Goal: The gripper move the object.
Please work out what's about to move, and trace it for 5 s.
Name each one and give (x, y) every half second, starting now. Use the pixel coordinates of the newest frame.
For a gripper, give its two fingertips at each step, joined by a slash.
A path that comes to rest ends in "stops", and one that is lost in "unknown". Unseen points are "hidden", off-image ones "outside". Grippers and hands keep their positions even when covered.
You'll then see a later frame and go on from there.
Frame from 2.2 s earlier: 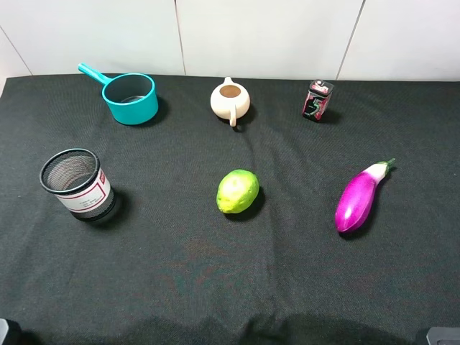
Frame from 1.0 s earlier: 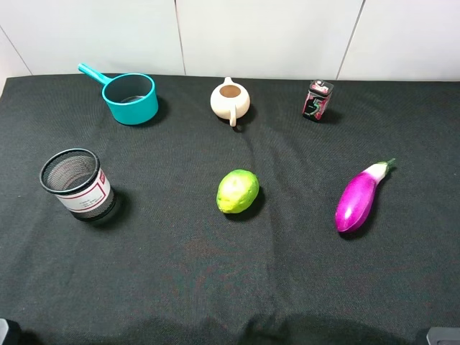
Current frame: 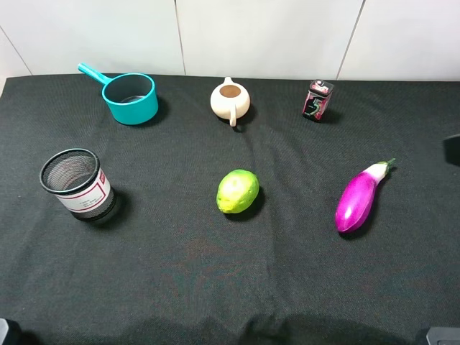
black robot gripper: (443, 142)/(459, 109) (372, 150)/(430, 104) (317, 171)/(355, 111) (275, 192)/(294, 130) (261, 200)/(265, 143) (250, 198)/(242, 150) (242, 208)/(231, 163) (242, 215)/(231, 170) (237, 215)/(228, 172) (235, 216)/(227, 174) (233, 213)/(226, 176)

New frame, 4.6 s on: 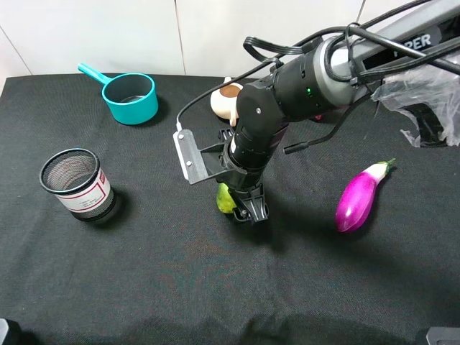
green lime: (238, 191) (236, 190) (235, 184) (237, 172) (250, 167) (268, 156) (287, 129) (319, 94) (359, 68) (369, 67) (370, 75)
black robot gripper: (236, 216)/(227, 175) (232, 212)/(226, 177) (229, 205)/(225, 172) (228, 194)/(226, 160) (236, 192)/(239, 153) (244, 182)/(264, 146) (252, 151)/(292, 124) (281, 110)/(333, 96) (323, 79)/(378, 73) (337, 74)/(387, 71) (341, 78)/(386, 78)

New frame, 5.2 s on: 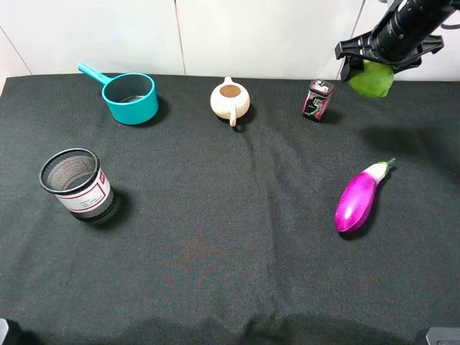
green lime: (371, 78) (365, 92) (363, 110) (358, 114) (353, 112) stops
black robot gripper: (343, 80)/(385, 81) (340, 93)/(378, 94) (340, 111)/(374, 112) (336, 115)/(372, 116) (330, 113)/(376, 116) (334, 108)/(380, 111) (347, 94)/(396, 96) (365, 91)/(419, 90) (385, 93)/(445, 89) (409, 71)/(459, 66) (446, 62)/(459, 58)

